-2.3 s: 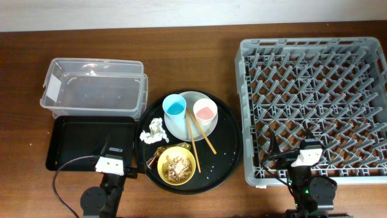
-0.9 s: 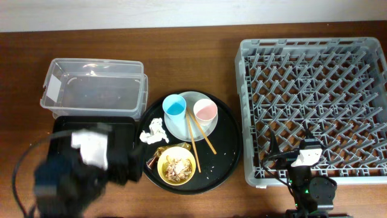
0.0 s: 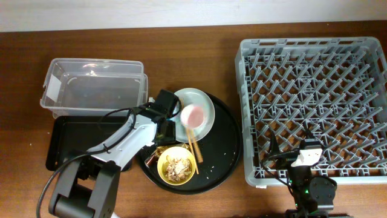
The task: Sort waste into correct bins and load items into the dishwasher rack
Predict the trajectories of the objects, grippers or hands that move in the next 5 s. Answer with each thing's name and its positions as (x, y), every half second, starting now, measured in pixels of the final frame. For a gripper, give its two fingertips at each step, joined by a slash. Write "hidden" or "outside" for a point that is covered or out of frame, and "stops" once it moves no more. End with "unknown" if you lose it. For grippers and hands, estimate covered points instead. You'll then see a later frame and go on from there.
gold foil wrapper: (163, 153) (162, 154) (162, 154) (162, 154) (162, 154) (166, 148) (155, 94) (102, 94) (92, 92) stops
yellow bowl: (177, 165) (177, 165) (177, 165) (177, 165) (177, 165) (177, 165) (177, 165) (177, 165) (177, 165) (177, 165) (166, 154)
pale pink cup: (192, 116) (198, 127) (200, 129) (200, 129) (200, 129) (200, 129) (200, 129) (200, 129) (200, 129) (200, 129) (204, 123)
wooden chopstick: (191, 144) (189, 139) (188, 138) (188, 138) (187, 138) (187, 138) (187, 138) (187, 138) (187, 138) (187, 137) (187, 121)
robot's left gripper: (146, 135)/(168, 135) (149, 132)/(164, 132) (153, 122)/(153, 122) (95, 92)/(124, 83) (127, 152)/(143, 151) (149, 156)/(155, 158) (153, 124)/(153, 124) (77, 88)/(102, 84) (172, 132)/(203, 140) (191, 171)/(205, 173) (189, 165)/(189, 165)

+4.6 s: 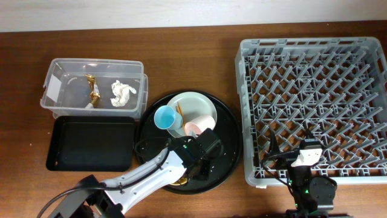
crumpled white tissue: (122, 93) (122, 93) (122, 93) (104, 91) (95, 92) stops
gold foil wrapper: (93, 91) (93, 91) (93, 91) (75, 90) (67, 89) stops
yellow bowl: (177, 165) (163, 151) (160, 151) (99, 141) (91, 142) (91, 140) (94, 139) (97, 130) (97, 130) (98, 127) (97, 125)
beige food scraps: (177, 168) hidden hidden (99, 145) (91, 147) (88, 145) (88, 147) (76, 151) (82, 150) (89, 151) (93, 151)
pale pink cup: (200, 128) (205, 121) stops
wooden chopstick: (187, 137) (186, 117) (184, 116) (116, 124) (108, 122) (102, 119) (102, 117) (111, 96) (110, 95) (109, 90) (108, 88)
clear plastic bin: (94, 87) (94, 87) (94, 87) (74, 85) (65, 85) stops
robot's left gripper: (190, 170)/(202, 172) (184, 156)/(184, 156) (180, 154)/(180, 154) (117, 132)/(117, 132) (105, 131)/(105, 131) (100, 130)/(100, 130) (97, 129)/(97, 129) (98, 124)/(98, 124) (97, 126)/(97, 126) (96, 121)/(96, 121) (95, 120)/(95, 120)

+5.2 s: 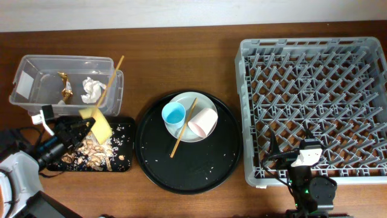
yellow bowl: (96, 125) (94, 125) (89, 124) (91, 127) (117, 134) (135, 131) (156, 140) stops
blue cup: (174, 114) (174, 114) (174, 114) (174, 114) (174, 114) (176, 114) (180, 113) (180, 113) (180, 110) (181, 97) (182, 84)
wooden chopstick: (108, 88) (105, 88) (96, 84) (99, 89) (133, 112) (143, 113) (147, 117) stops
robot's left gripper: (94, 120)/(94, 120) (93, 120)/(93, 120) (80, 121)/(80, 121) (82, 123)/(82, 123) (110, 140)/(110, 140) (153, 123)/(153, 123) (153, 139)/(168, 136) (103, 135)/(137, 126) (103, 135)/(137, 126) (133, 115)/(163, 107) (174, 112)/(175, 112)
robot's right gripper: (273, 132)/(305, 130) (273, 132)/(305, 130) (273, 132)/(305, 130) (273, 132)/(305, 130) (273, 132)/(305, 130) (273, 132)/(305, 130) (273, 132)/(305, 130) (273, 132)/(305, 130) (273, 132)/(305, 130) (287, 129)/(321, 128) (269, 120)/(298, 125)

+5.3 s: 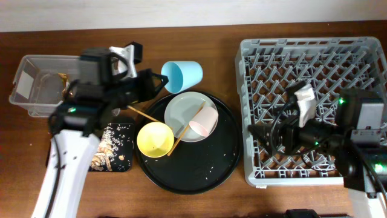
blue cup: (182, 76) (222, 105) (256, 96) (268, 88) (261, 102) stops
wooden chopstick: (147, 117) hidden hidden (147, 117) (147, 117) (147, 117) (147, 117) (146, 116) (197, 99) (277, 83) (284, 99)
robot's left gripper: (168, 81)/(168, 81) (212, 105)/(212, 105) (211, 101)/(215, 105) (146, 105)/(161, 102) (166, 105)/(181, 104) (116, 99)/(130, 92) (44, 160)/(69, 144) (46, 163)/(71, 146) (46, 163)/(71, 146) (48, 168)/(74, 150) (49, 167)/(75, 150)
robot's right gripper: (251, 125)/(274, 111) (241, 137)/(235, 103) (235, 122)/(234, 103) (265, 93)/(279, 94) (262, 83)/(291, 86) (218, 91)/(243, 81) (139, 119)/(146, 103) (142, 118)/(145, 109) (147, 108)/(147, 107) (293, 90)/(293, 91) (256, 93)/(268, 96)

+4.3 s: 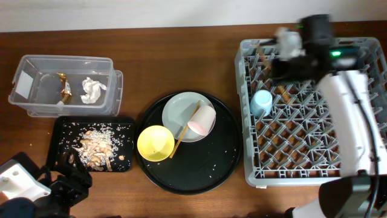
wooden chopstick: (274, 77) (281, 93) (285, 100) (286, 101) (286, 101) (285, 101) hidden (289, 115) (286, 129) (282, 142) (282, 142)
wooden chopstick: (185, 129) (185, 129) (185, 129) (185, 129) (178, 114) (231, 102) (277, 98) stops
robot's left gripper: (48, 167)/(73, 149) (48, 168)/(74, 150) (61, 164)/(85, 148) (62, 165)/(86, 149) (62, 165)/(86, 149) (63, 166)/(87, 150) (64, 167)/(88, 151) (64, 167)/(89, 151) (84, 156)/(107, 145) (189, 122)/(208, 119) (196, 125)/(211, 118)
robot's right gripper: (270, 74)/(270, 74) (283, 92)/(297, 94) (191, 108)/(211, 107) (174, 128)/(184, 130) (176, 125)/(176, 125) (295, 84)/(295, 84) (285, 115)/(295, 115) (297, 122)/(300, 122) (269, 99)/(294, 103) (266, 95)/(295, 100) (266, 95)/(295, 100)

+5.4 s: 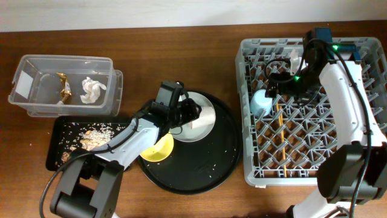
pale pink cup: (201, 117) (199, 114) (183, 98) (184, 99) (195, 101) (196, 98) (223, 111) (258, 130) (275, 139) (269, 141) (264, 143)
robot's left gripper: (192, 112)/(201, 108) (205, 112)/(209, 110) (179, 87)/(179, 87) (181, 98)/(181, 98) (191, 104)/(191, 104) (187, 95)/(187, 95) (188, 98)/(189, 101) (162, 99)/(165, 97) (160, 114)/(171, 110) (157, 116)/(170, 112) (79, 126)/(105, 105)
robot's right gripper: (266, 95)/(295, 100) (266, 95)/(295, 100) (266, 92)/(294, 96) (209, 104)/(205, 98) (197, 114)/(192, 104) (206, 106)/(201, 93) (203, 103)/(200, 93) (273, 118)/(287, 120) (271, 137)/(285, 139) (265, 139)/(288, 141) (200, 98)/(216, 93)

